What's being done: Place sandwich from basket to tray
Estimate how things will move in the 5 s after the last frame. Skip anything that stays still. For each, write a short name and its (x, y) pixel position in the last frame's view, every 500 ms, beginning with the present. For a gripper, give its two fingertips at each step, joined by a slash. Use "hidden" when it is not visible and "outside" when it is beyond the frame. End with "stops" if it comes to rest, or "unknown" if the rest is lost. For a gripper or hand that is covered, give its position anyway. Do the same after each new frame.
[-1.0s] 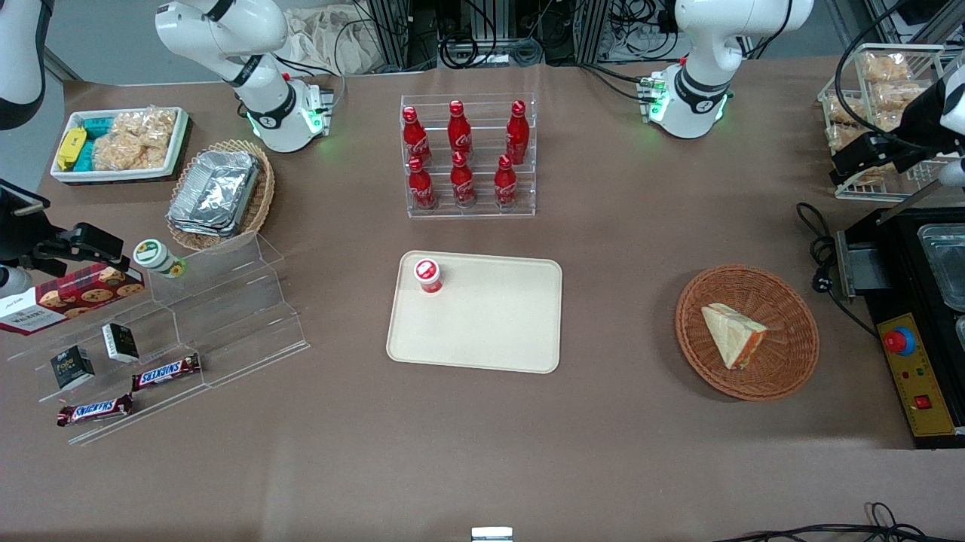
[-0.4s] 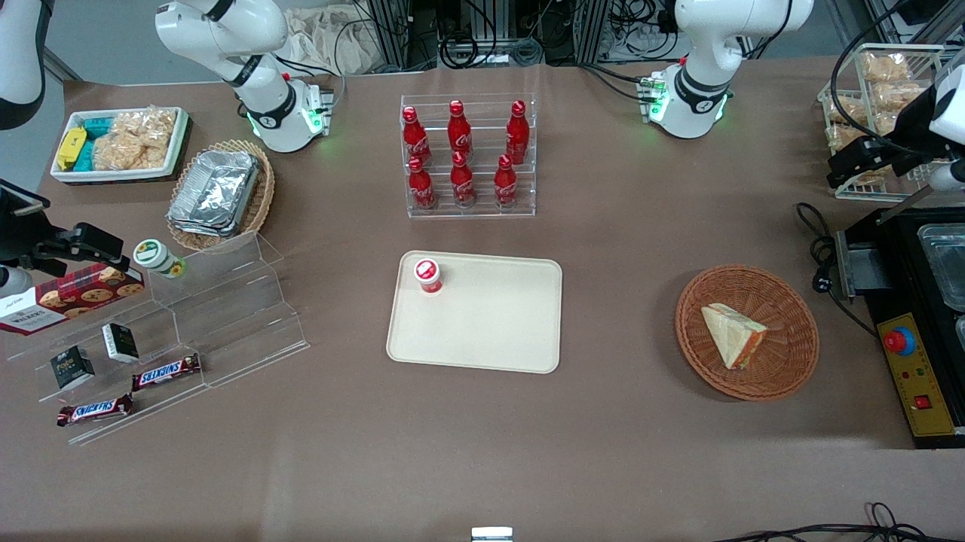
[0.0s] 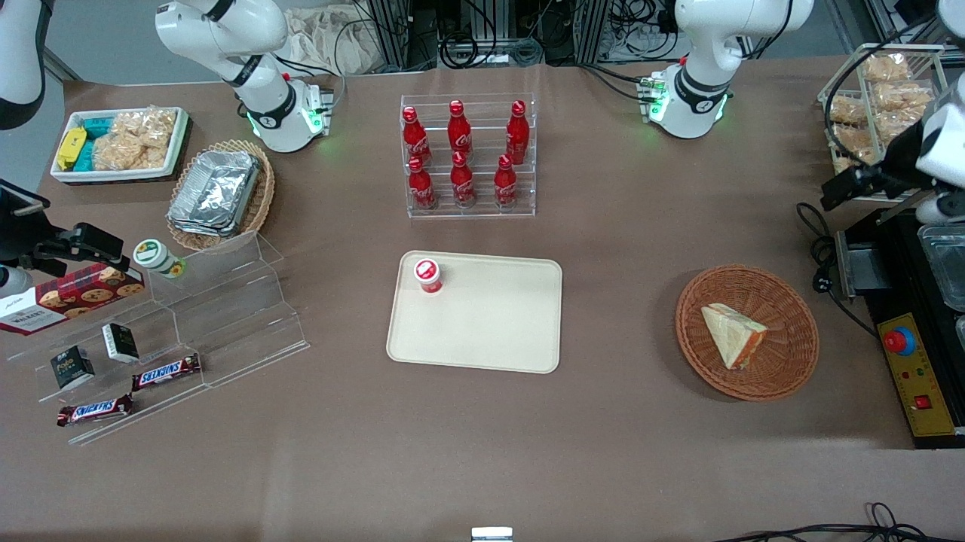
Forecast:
triangular wrapped sandwich: (733, 333) (733, 333) (733, 333) (733, 333) (733, 333) (743, 335) (781, 298) (764, 238) (638, 214) hidden hidden
gripper: (829, 215)/(886, 204) (780, 284)/(827, 273) (755, 330)/(798, 319) (738, 353)/(776, 342) (738, 355)/(765, 347) (756, 358)/(765, 355) (804, 321)/(815, 319) (779, 258)/(792, 256) (636, 253)/(647, 249) (556, 298)/(566, 295) (540, 314)/(549, 312)

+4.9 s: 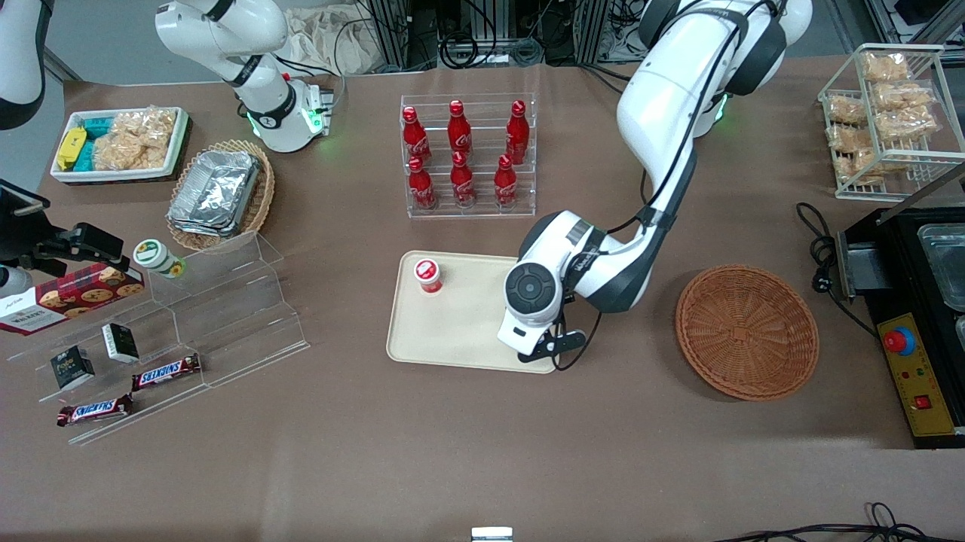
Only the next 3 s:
gripper: (540, 314)/(549, 311) (537, 321)/(554, 315) (540, 338)/(582, 313) (649, 341)/(688, 303) (752, 335)/(795, 302) (811, 287)/(865, 270) (826, 249)/(882, 239)

